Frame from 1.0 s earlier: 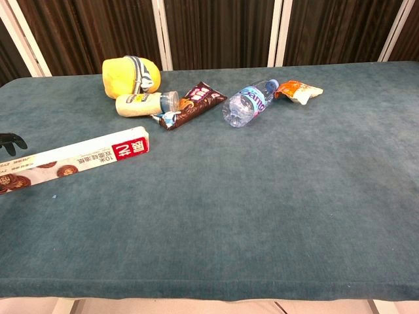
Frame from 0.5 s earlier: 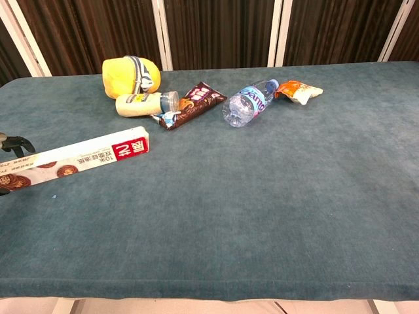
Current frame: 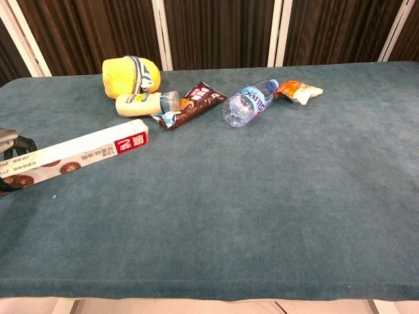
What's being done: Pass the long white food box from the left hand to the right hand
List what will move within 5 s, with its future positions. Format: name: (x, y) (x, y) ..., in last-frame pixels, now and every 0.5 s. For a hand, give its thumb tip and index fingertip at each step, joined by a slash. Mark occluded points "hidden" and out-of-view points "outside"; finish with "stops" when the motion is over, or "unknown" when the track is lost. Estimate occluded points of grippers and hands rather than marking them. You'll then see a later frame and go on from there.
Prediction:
long white food box: (69, 157) (76, 164) (118, 192) (155, 174) (186, 150) (199, 144) (202, 144) (200, 141) (198, 136) (200, 131) (213, 133)
left robot hand: (23, 186)/(37, 154) (26, 194)/(44, 161) (60, 217)/(86, 183) (95, 198)/(120, 163) (123, 174)/(146, 139) (135, 171)/(160, 133) (138, 171)/(162, 132) (135, 167)/(160, 128) (133, 162)/(157, 122) (126, 156)/(157, 115) (107, 151)/(152, 98)
right robot hand: outside (418, 173)/(413, 104) (384, 150)/(338, 74) (326, 138)/(284, 72) (305, 139)/(265, 78) (297, 138)/(263, 95) (290, 141)/(266, 115) (288, 138)/(272, 113) (291, 133)/(277, 108) (296, 130)/(285, 105) (307, 129)/(296, 104)

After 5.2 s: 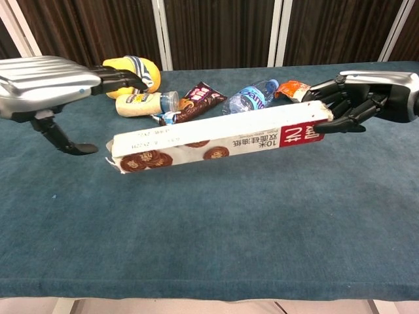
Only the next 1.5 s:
long white food box: (221, 136) (291, 141) (343, 153) (357, 153)
left robot hand: (98, 149)/(148, 89) (18, 171)/(53, 111) (0, 194)/(11, 137) (0, 195)/(6, 137)
right robot hand: (314, 128)/(302, 104) (382, 127)/(369, 99) (418, 142)/(414, 114) (418, 141)/(418, 116)

